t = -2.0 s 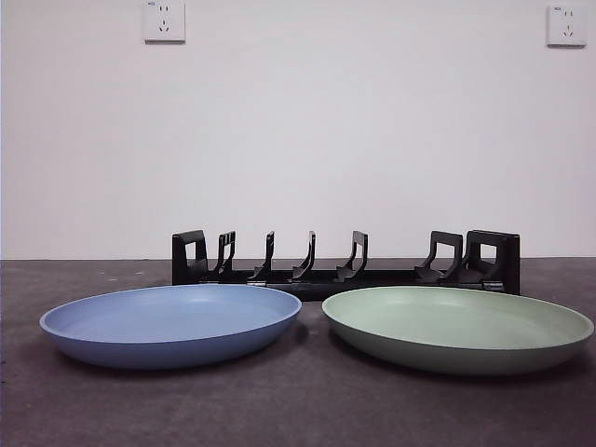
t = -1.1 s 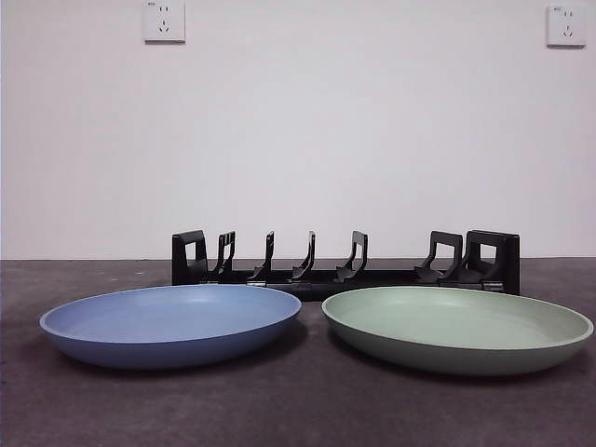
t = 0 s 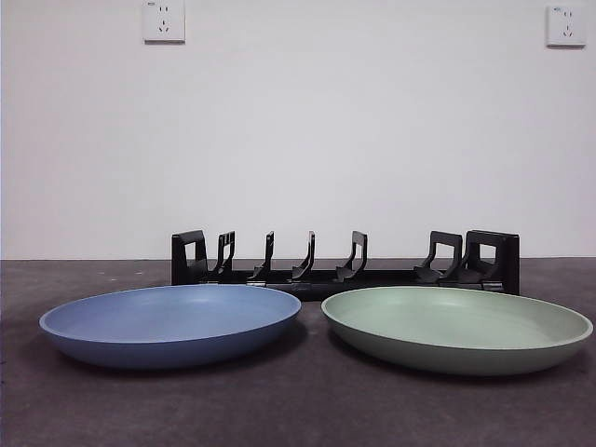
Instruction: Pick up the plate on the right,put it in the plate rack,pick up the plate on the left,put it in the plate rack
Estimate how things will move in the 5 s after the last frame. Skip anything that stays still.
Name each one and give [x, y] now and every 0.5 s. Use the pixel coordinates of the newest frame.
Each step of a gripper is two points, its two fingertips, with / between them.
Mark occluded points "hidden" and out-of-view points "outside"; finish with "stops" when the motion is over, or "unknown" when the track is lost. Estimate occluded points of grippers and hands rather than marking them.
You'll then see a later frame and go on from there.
green plate: [457, 331] [457, 331] [457, 331] [457, 331] [454, 331] [446, 330] [448, 235] [444, 119] [436, 70] [438, 67] [435, 60]
left gripper: outside outside [57, 6]/[60, 2] [60, 10]/[63, 6] [61, 12]/[64, 7] [82, 7]/[87, 1] [131, 25]/[137, 19] [222, 25]/[230, 8] [290, 66]/[314, 6] [314, 103]/[344, 26] [327, 75]/[334, 40]
right gripper: outside [534, 143]/[594, 159] [516, 243]/[594, 261] [518, 290]/[586, 306] [537, 319]/[569, 323] [539, 323]/[557, 321] [538, 227]/[556, 225] [538, 110]/[557, 113] [543, 68]/[562, 75] [545, 67]/[564, 75] [540, 61]/[559, 73]

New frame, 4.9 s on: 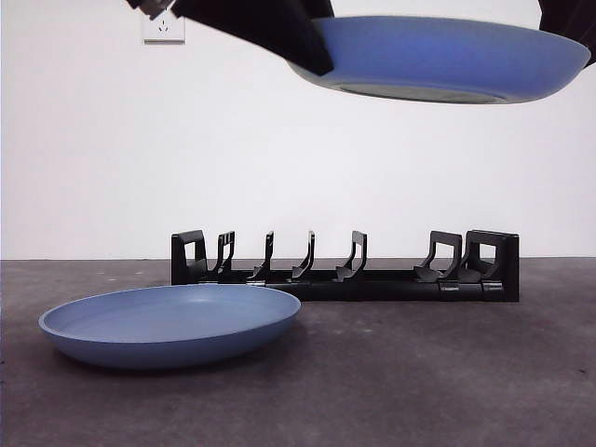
green plate: [438, 60] [424, 63] [397, 64] [365, 37] [308, 41] [253, 104] [253, 165] [251, 193] [251, 210] [256, 213] [260, 214]
left gripper: [328, 72]/[335, 37] [325, 89]/[328, 52] [318, 100]/[319, 65] outside outside [266, 63]/[262, 56] [268, 138]/[263, 129] [269, 170]/[265, 162] [270, 190]/[267, 182] [261, 186]/[273, 179] [239, 144]/[262, 136]
right gripper: [542, 63]/[562, 73] [530, 51]/[548, 75] [498, 23]/[500, 90] outside outside outside [555, 61]/[594, 112] [547, 61]/[594, 111] [541, 61]/[594, 111] [541, 61]/[594, 111] [533, 56]/[586, 107]

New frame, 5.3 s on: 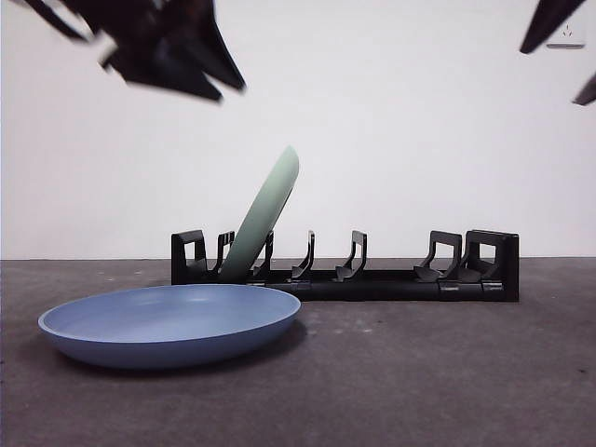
blue plate: [170, 326] [170, 326] [170, 326] [170, 326] [169, 309] [235, 215] [356, 93] [352, 72] [354, 68] [368, 53] [370, 75]
left gripper: [221, 99]/[243, 88] outside outside outside outside outside [222, 74]/[254, 34] [259, 99]/[272, 57] [298, 75]/[298, 45] outside [389, 73]/[383, 65]
right gripper: [523, 51]/[575, 102] [383, 95]/[431, 145] [273, 252]/[329, 286] [273, 297]/[312, 316] [282, 299]/[300, 304] [352, 205]/[370, 207] [457, 86]/[478, 96] [450, 64]/[460, 106] outside outside outside

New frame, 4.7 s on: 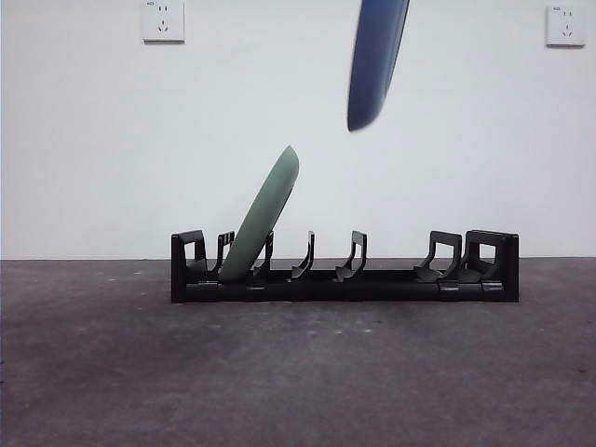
blue plate: [379, 39] [362, 107] [345, 184] [343, 217] [352, 218] stops
left gripper: outside [389, 75]/[382, 67] [374, 159]/[369, 151] [370, 194]/[371, 186] [362, 184]/[390, 180] [318, 25]/[350, 12] outside outside outside outside outside

